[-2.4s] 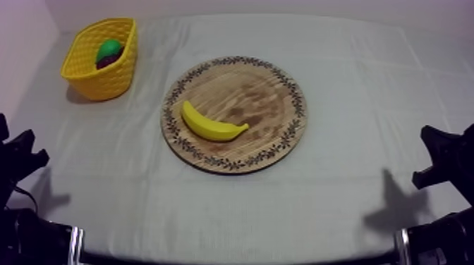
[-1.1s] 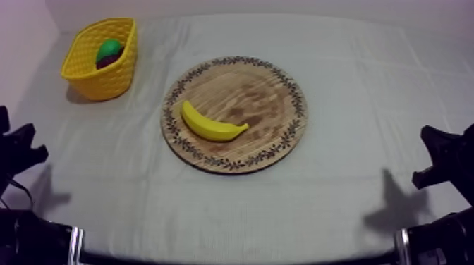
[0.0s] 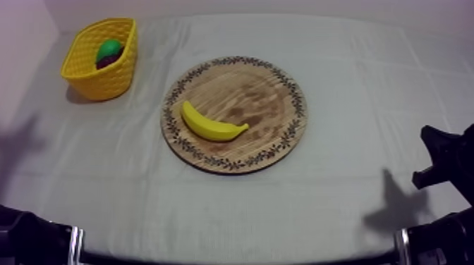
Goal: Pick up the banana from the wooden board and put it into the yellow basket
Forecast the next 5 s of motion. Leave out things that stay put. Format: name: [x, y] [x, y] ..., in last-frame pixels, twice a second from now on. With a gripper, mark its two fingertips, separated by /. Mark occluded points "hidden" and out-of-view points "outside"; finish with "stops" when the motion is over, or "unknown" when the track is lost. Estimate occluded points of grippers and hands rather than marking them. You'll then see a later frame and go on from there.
robot's left gripper: outside outside outside [142, 26]/[142, 26] [156, 45]/[156, 45] [143, 73]/[143, 73] [143, 78]/[143, 78] [130, 82]/[156, 75] [127, 93]/[166, 83] [131, 110]/[173, 105] [148, 114]/[191, 107]

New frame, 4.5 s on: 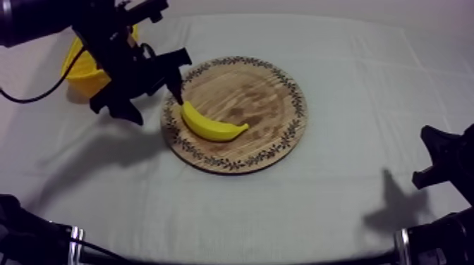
yellow banana: [211, 126] [211, 126] [211, 126] [211, 126] [211, 126] [210, 120] [209, 115] [154, 87] [104, 61] [74, 42] [73, 33]
robot's left gripper: [131, 110]/[173, 105] [148, 114]/[191, 107] [161, 125]/[202, 119] [170, 124]/[207, 118] [173, 127]/[203, 122] [178, 123]/[197, 120] [176, 107]/[194, 104] [134, 75]/[152, 70] [72, 56]/[89, 49] [47, 31]/[63, 26] [51, 16]/[66, 13]

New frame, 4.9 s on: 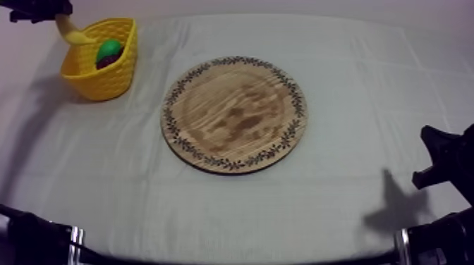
yellow banana: [71, 32] [82, 39] [91, 46] [92, 56] [90, 62] hidden hidden hidden hidden hidden hidden
robot's left gripper: [51, 17]/[66, 15] [61, 17]/[75, 15] [74, 33]/[88, 32] [77, 38]/[90, 37] [66, 41]/[96, 37] [55, 26]/[75, 22] [27, 21]/[30, 20] outside [7, 105]/[7, 105] [24, 130]/[24, 130] [28, 134]/[28, 134]

